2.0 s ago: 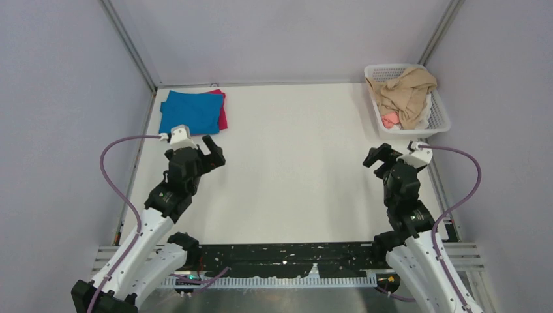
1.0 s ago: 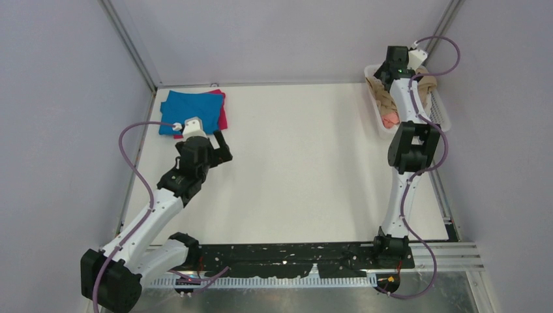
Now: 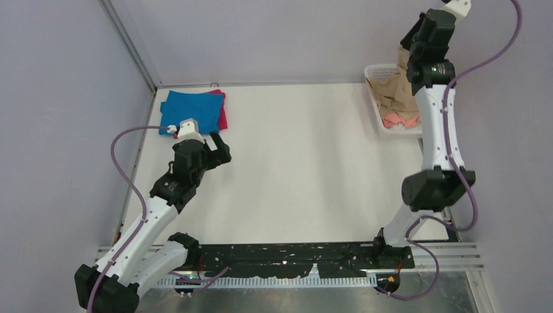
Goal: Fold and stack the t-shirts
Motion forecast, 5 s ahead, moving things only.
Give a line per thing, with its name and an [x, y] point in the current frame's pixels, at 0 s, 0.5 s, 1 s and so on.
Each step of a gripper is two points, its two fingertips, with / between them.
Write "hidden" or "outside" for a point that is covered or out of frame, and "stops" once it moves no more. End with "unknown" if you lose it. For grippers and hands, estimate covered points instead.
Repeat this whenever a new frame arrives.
tan t-shirt: [400, 86] [365, 87] [316, 135] [285, 167] [285, 167] [285, 167] [287, 167] [287, 166] [287, 165] [276, 150] [268, 140]
robot's left gripper: [202, 154]/[227, 146] [204, 156]/[229, 149] [201, 159]/[226, 151] [211, 165]/[235, 157] [208, 201]/[230, 190] [233, 190]/[237, 187] [230, 189]/[231, 188] [227, 184]/[227, 184] [219, 171]/[220, 170] [186, 123]/[186, 122] [130, 101]/[131, 101]
robot's right gripper: [411, 30]/[413, 31] outside [311, 46]/[312, 46] [360, 147]/[379, 152] [337, 146]/[363, 149] [311, 160]/[335, 159] [296, 178]/[319, 172] [299, 180]/[318, 176] [317, 171]/[318, 171] [356, 104]/[357, 104] [397, 80]/[399, 79]

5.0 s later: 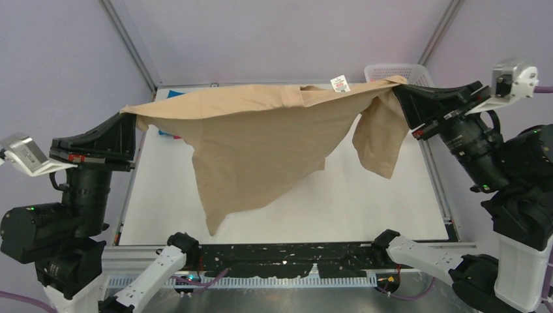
tan t-shirt: [268, 140] [291, 134] [283, 65] [298, 88] [296, 116] [294, 144] [296, 155] [297, 158] [291, 165] [284, 172] [277, 180]
robot's left gripper: [133, 103]/[133, 103] [178, 51]/[179, 51] [182, 7]/[183, 7] [216, 103]/[217, 103] [237, 159]/[238, 159] [238, 198]/[239, 198] [220, 222]/[243, 219] [240, 156]/[264, 155] [251, 178]/[274, 177] [281, 216]/[301, 223] [307, 222]/[325, 230]
robot's right gripper: [393, 81]/[395, 80] [370, 46]/[372, 45] outside [353, 86]/[354, 85] [351, 154]/[352, 153] [358, 177]/[362, 177] [354, 201]/[380, 206] [334, 172]/[357, 179] [339, 176]/[360, 185] [325, 157]/[347, 162] [276, 143]/[296, 139]

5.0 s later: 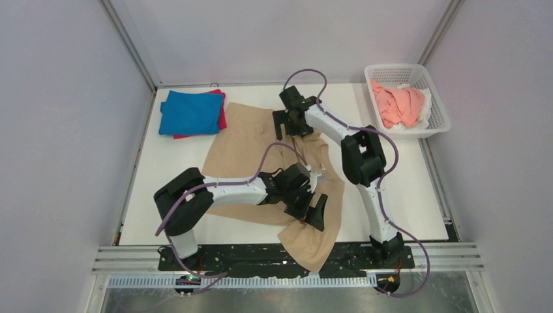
tan t-shirt: [276, 180] [277, 180] [279, 180] [290, 178] [293, 183] [295, 186] [295, 186] [295, 186] [294, 186] [291, 190] [289, 192]
robot's left gripper: [305, 219]/[323, 228] [246, 170]/[268, 167] [229, 181]/[250, 173] [233, 190]/[254, 182] [228, 215]/[250, 208] [225, 171]/[248, 163] [225, 163]/[246, 154] stops
robot's right gripper: [281, 139]/[302, 135] [309, 155]/[332, 155] [307, 177]/[328, 180] [340, 167]/[358, 180] [353, 163]/[373, 176] [327, 99]/[348, 103] [327, 109]/[346, 110] [328, 121]/[340, 120] [331, 120]/[332, 120] [299, 162]/[305, 157] [297, 170]/[315, 155]

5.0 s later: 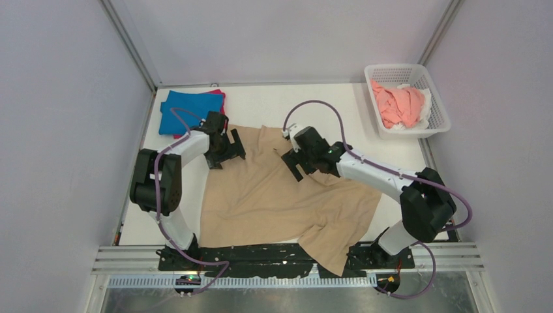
tan t-shirt: [289, 192] [289, 192] [289, 192] [289, 192] [289, 192] [292, 189] [295, 184] [296, 182] [297, 182] [300, 175] [301, 165]
robot's left gripper: [222, 167]/[243, 157] [223, 167]/[244, 157] [223, 167]/[244, 157] [223, 167]/[244, 157] [223, 167]/[244, 157] [222, 165]/[243, 156] [220, 167]/[241, 158] [219, 165]/[241, 156] [230, 163]/[251, 155] [231, 162]/[253, 153] [232, 148]/[253, 139]
robot's right gripper: [297, 172]/[315, 158] [298, 144]/[315, 139] [299, 156]/[315, 155] [297, 151]/[312, 150] [307, 150]/[308, 150] [328, 120]/[328, 119] [351, 97]/[352, 97] [334, 96]/[355, 88] [333, 146]/[356, 149] [327, 143]/[349, 147] [327, 128]/[347, 132]

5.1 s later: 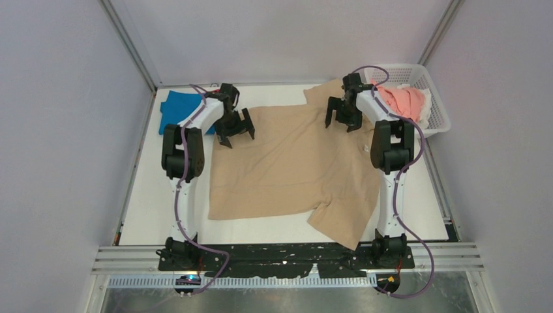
robot's left gripper: [232, 146]/[253, 138] [228, 147]/[250, 138] [199, 212]/[222, 200] [202, 221]/[215, 210] [213, 208]/[214, 208] [209, 211]/[209, 211] [208, 211]/[208, 211] [204, 214]/[204, 214] [202, 224]/[203, 224] [206, 215]/[206, 214] [208, 185]/[208, 184]
robot's right gripper: [327, 127]/[347, 131] [327, 124]/[349, 124] [338, 164]/[362, 167] [347, 172]/[372, 177] [333, 191]/[359, 189] [334, 238]/[355, 234] [339, 244]/[344, 244] [344, 237]/[345, 237] [356, 253]/[357, 253] [353, 230]/[354, 229] [346, 177]/[347, 177]

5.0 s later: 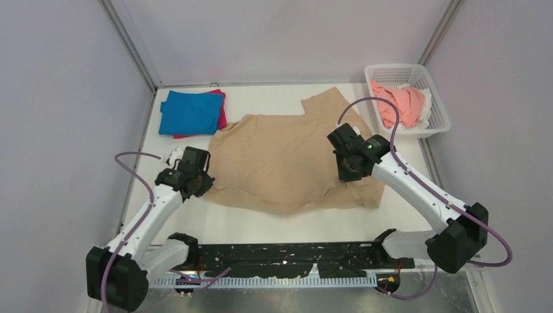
robot's left gripper: [208, 186]/[208, 185] [205, 176]/[205, 176] [205, 174]/[206, 173] [190, 170]/[208, 151] [206, 187]/[226, 172] [204, 193]/[225, 178] [196, 208]/[213, 194] [196, 203]/[212, 187] [207, 192]/[208, 191] [206, 194]/[206, 194] [200, 213]/[200, 212]
robot's right gripper: [346, 179]/[347, 179] [345, 156]/[346, 156] [341, 145]/[343, 144] [334, 132]/[358, 129] [330, 161]/[354, 163] [325, 134]/[346, 138] [349, 153]/[373, 161] [364, 176]/[387, 188] [363, 187]/[375, 194] [369, 192]/[370, 192] [370, 204]/[371, 204]

